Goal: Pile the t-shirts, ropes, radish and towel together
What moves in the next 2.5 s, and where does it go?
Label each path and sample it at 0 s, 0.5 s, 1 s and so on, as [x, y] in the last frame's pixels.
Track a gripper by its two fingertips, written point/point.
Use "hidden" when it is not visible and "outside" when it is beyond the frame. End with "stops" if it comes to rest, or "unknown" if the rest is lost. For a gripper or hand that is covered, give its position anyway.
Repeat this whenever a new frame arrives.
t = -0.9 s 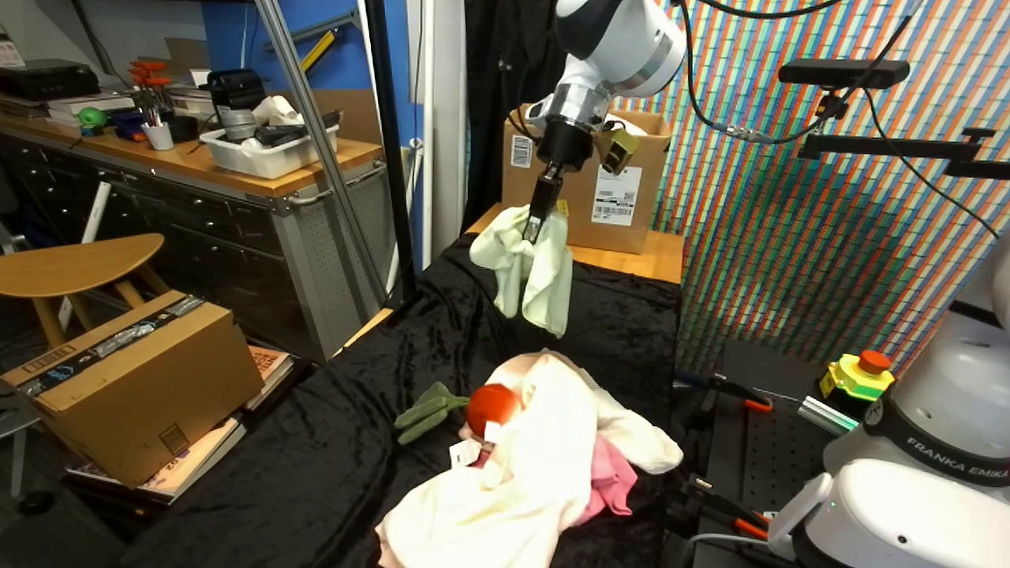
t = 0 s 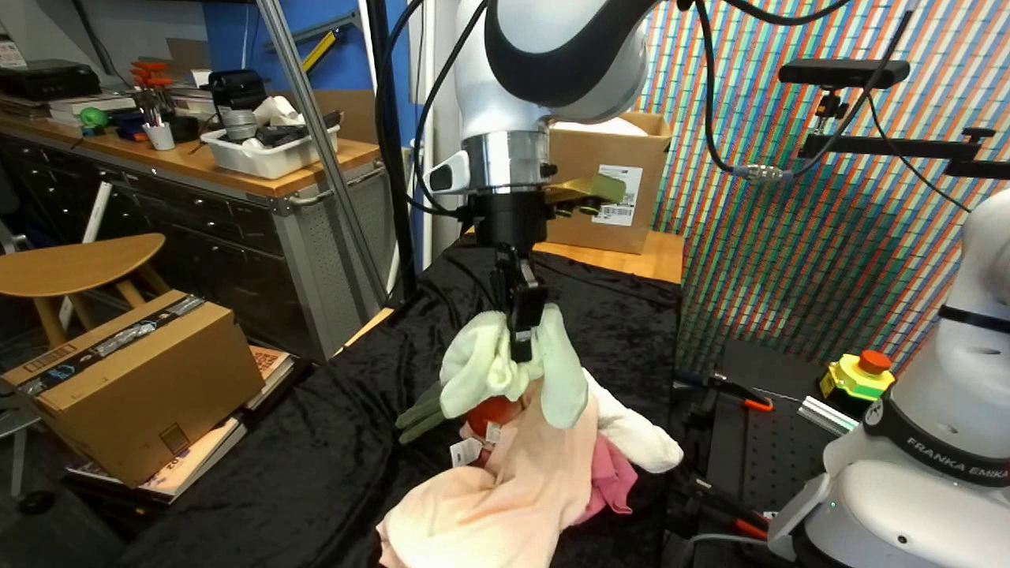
light green towel: [511, 364] [497, 407] [494, 429] stops
gripper: [521, 356]/[522, 358] [485, 350]/[492, 367] [511, 298]/[505, 323] [597, 243]/[589, 258] [658, 235]/[655, 249] [658, 242]/[660, 264]

